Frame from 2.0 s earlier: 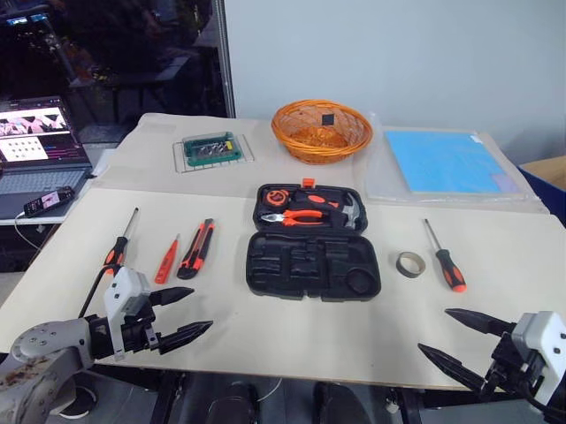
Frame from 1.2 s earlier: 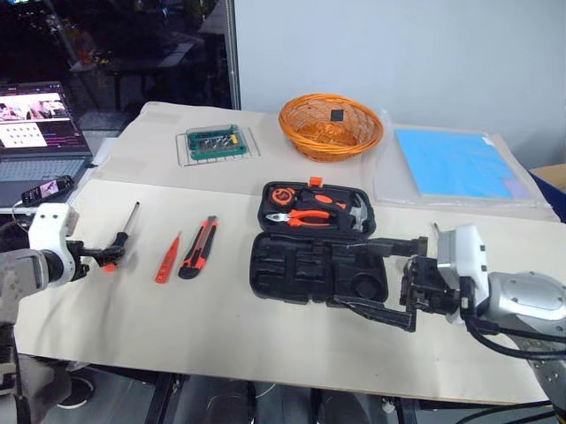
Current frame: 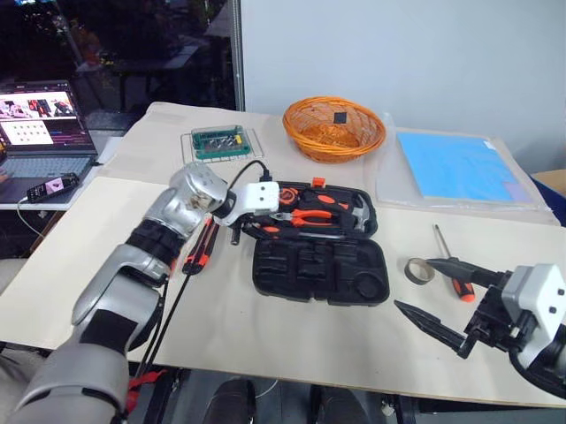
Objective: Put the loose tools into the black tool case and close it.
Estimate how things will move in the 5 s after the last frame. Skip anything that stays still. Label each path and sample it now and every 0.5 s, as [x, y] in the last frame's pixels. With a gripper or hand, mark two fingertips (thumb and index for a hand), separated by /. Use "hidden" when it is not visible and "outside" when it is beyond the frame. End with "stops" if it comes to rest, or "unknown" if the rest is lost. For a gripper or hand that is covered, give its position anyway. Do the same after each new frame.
black and orange flat screwdriver: [294, 233] [304, 243] [306, 242] [304, 242] [300, 243] [299, 244] [302, 244] [287, 241] [299, 241] [296, 242] [293, 244]
black and orange Phillips screwdriver: [455, 268] [459, 269] [459, 270] [459, 269] [455, 267] [453, 265] [455, 266] [409, 213] [334, 250] [330, 253] [327, 257]
orange voltage tester pen: [172, 256] hidden hidden hidden hidden hidden hidden [155, 264] [167, 257] stops
roll of black tape: [419, 271] [422, 272] [422, 272] [421, 272] [418, 270] [417, 269] [418, 269] [402, 261] [417, 268] [413, 266] [412, 266]
black tool case: [320, 245] [322, 245] [321, 244] [319, 244] [316, 244] [315, 244] [317, 244] [301, 241] [313, 241] [309, 243] [307, 245]
left gripper: [281, 230]/[278, 237] [289, 238]/[285, 246] [295, 229]/[295, 239] [302, 217]/[306, 230] [304, 217]/[308, 229] [316, 219]/[325, 247] [317, 232]/[330, 261] [269, 237]/[282, 262] [225, 246]/[237, 273] stops
right gripper: [425, 261]/[394, 301] [429, 264]/[394, 303] [429, 267]/[395, 306] [436, 266]/[400, 302] [449, 261]/[411, 287] [476, 261]/[441, 278] [453, 261]/[439, 267] [407, 208]/[398, 214] [341, 245]/[338, 255] [336, 247]/[331, 257] [332, 249]/[326, 260]
human hand on the left: [9, 177]/[5, 172] [25, 169]/[18, 162] [23, 163]/[17, 156] outside outside outside outside outside outside outside outside

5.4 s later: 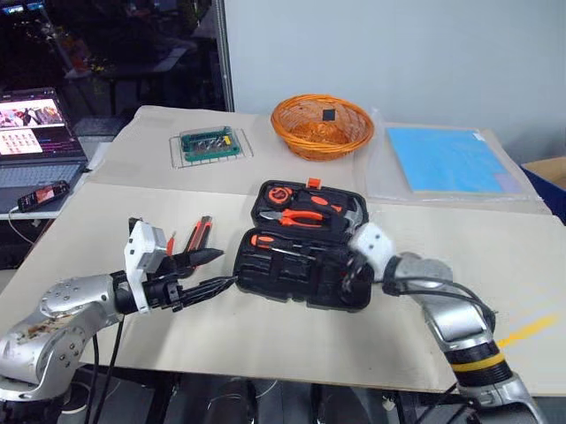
orange voltage tester pen: [163, 259] [166, 259] [168, 258] [171, 256] [162, 255] [154, 253] [210, 254] [274, 257] [286, 260] stops
roll of black tape: [410, 265] hidden hidden hidden hidden hidden hidden [419, 271] stops
left gripper: [225, 253]/[238, 278] [207, 255]/[218, 274] [185, 258]/[194, 270] [163, 261]/[169, 265] [156, 259]/[163, 263] [150, 258]/[158, 262] [203, 255]/[206, 260] [262, 252]/[259, 259] [277, 252]/[274, 259] [283, 251]/[281, 257] [288, 250]/[287, 255]
right gripper: [329, 251]/[322, 261] [328, 253]/[321, 274] [334, 251]/[325, 284] [340, 248]/[329, 295] [340, 250]/[328, 297] [340, 252]/[327, 299] [359, 259]/[342, 306] [383, 268]/[360, 314] [389, 270]/[363, 315] [390, 267]/[363, 312] [392, 265]/[363, 308]

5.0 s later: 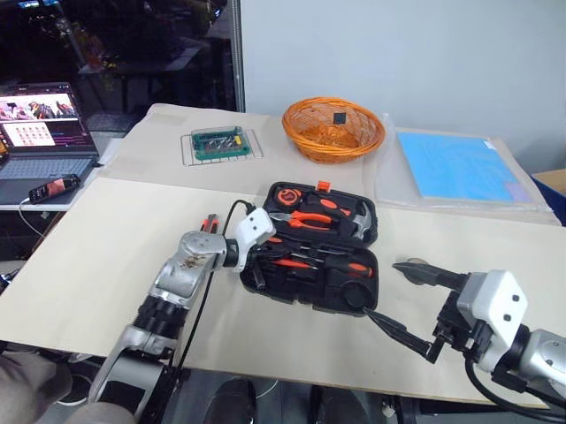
orange and black utility knife: [201, 246] [198, 248] [202, 247] [218, 244] [281, 246] [291, 281] [290, 284] [290, 285] [291, 287] [292, 288] [287, 286]
roll of black tape: [417, 270] [414, 269] [416, 271] [418, 272] [422, 273] [419, 271] [417, 270] [417, 271] [418, 271] [419, 271] [395, 268]
left gripper: [288, 250]/[287, 255] [294, 248]/[293, 254] [212, 242]/[234, 245] [207, 247]/[223, 254] [266, 240]/[266, 262] [280, 266]/[275, 283] [294, 240]/[295, 254] [303, 235]/[308, 254] [311, 236]/[318, 261] [319, 237]/[329, 268] [288, 252]/[296, 285]
right gripper: [392, 265]/[363, 308] [389, 267]/[363, 313] [373, 255]/[349, 301] [372, 254]/[349, 301] [391, 264]/[368, 311] [423, 274]/[398, 323] [418, 275]/[394, 323] [416, 272]/[397, 309] [414, 268]/[402, 292] [412, 264]/[408, 275] [391, 268]/[386, 277]

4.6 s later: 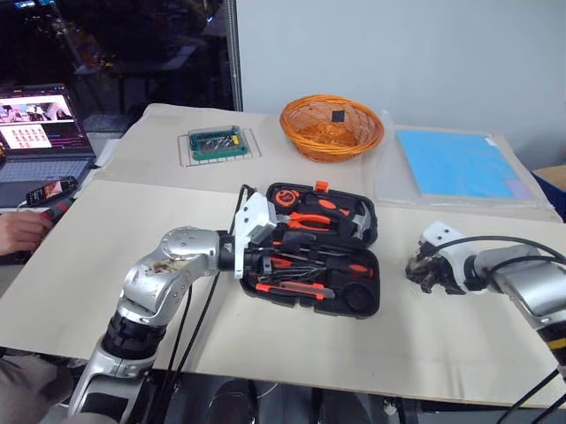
black and orange flat screwdriver: [300, 247] [295, 247] [295, 247] [295, 247] [296, 248] [299, 248] [299, 248] [296, 248] [293, 246] [290, 236] [287, 229]
black and orange Phillips screwdriver: [331, 265] [326, 263] [326, 263] [326, 263] [328, 264] [330, 265] [331, 264] [328, 264] [326, 262] [323, 250] [319, 243]
orange voltage tester pen: [281, 262] [278, 262] [278, 262] [278, 262] [279, 263] [281, 263] [281, 263] [278, 263] [275, 262] [272, 251] [270, 242]
orange and black utility knife: [291, 288] [287, 285] [287, 285] [287, 285] [288, 286] [291, 287] [291, 286] [287, 286] [285, 285] [282, 273] [279, 263]
roll of black tape: [419, 270] [389, 268] [373, 278] [357, 288] [353, 293] [357, 296] [357, 296] [354, 295] [353, 293] [349, 280] [343, 273]
black tool case: [313, 250] [309, 249] [309, 249] [309, 249] [310, 249] [313, 250] [313, 250] [310, 249] [308, 246] [306, 228] [304, 218]
red and black power tool: [41, 225] [37, 227] [33, 228] [28, 229] [7, 238] hidden hidden hidden hidden hidden hidden
left gripper: [317, 237]/[326, 269] [280, 256]/[288, 290] [276, 257]/[284, 290] [272, 257]/[280, 290] [269, 256]/[278, 289] [267, 254]/[277, 285] [254, 231]/[270, 251] [249, 204]/[263, 212] [265, 201]/[267, 207] [255, 187]/[257, 192] [249, 180]/[249, 185]
right gripper: [413, 263]/[409, 274] [386, 269]/[380, 278] [370, 280]/[366, 290] [355, 291]/[351, 301] [353, 290]/[347, 306] [358, 277]/[351, 308] [366, 239]/[350, 265] [368, 206]/[350, 217] [362, 216]/[360, 222] [369, 204]/[366, 211] [375, 206]/[372, 212]
human hand on the left: [42, 215]/[52, 225] [39, 217]/[48, 227] [30, 220]/[41, 232] [21, 223]/[35, 237] [2, 238]/[11, 251] outside outside outside outside outside outside

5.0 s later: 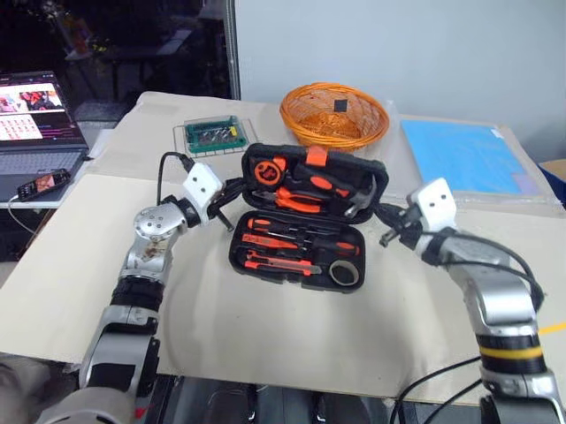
black tool case: [304, 218] [295, 259] [298, 254] [291, 229] [284, 229] [281, 229] [280, 229] [282, 231] [277, 233] [269, 235] [264, 234]
left gripper: [249, 180]/[249, 185] [204, 262]/[211, 283] [236, 257]/[240, 280] [264, 238]/[268, 256] [262, 243]/[268, 262] [261, 243]/[266, 262] [261, 244]/[267, 263] [262, 245]/[268, 264] [259, 247]/[265, 265] [253, 248]/[260, 267] [252, 247]/[258, 264]
right gripper: [375, 206]/[372, 212] [393, 285]/[386, 297] [349, 303]/[344, 309] [341, 249]/[335, 257] [310, 253]/[296, 263] [305, 250]/[288, 260] [304, 252]/[292, 258] [305, 254]/[293, 261] [300, 255]/[289, 262] [291, 254]/[281, 261] [287, 255]/[277, 262]

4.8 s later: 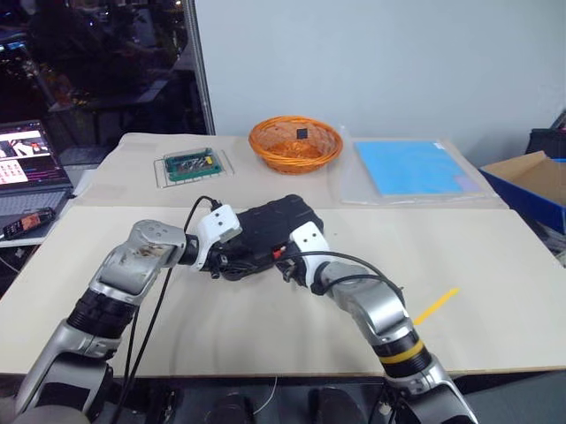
black tool case: [264, 237] [265, 231] [267, 224] [266, 224] [265, 224] [264, 224] stops
left gripper: [250, 250]/[256, 268] [254, 242]/[260, 258] [257, 234]/[263, 249] [253, 235]/[261, 253] stops
right gripper: [285, 254]/[275, 261] [291, 256]/[280, 262] [297, 257]/[286, 263] [292, 258]/[279, 265] [287, 252]/[275, 257] [286, 248]/[274, 253] [284, 246]/[274, 252] [284, 244]/[273, 250] [295, 248]/[283, 251] [290, 244]/[279, 250] [282, 240]/[273, 247]

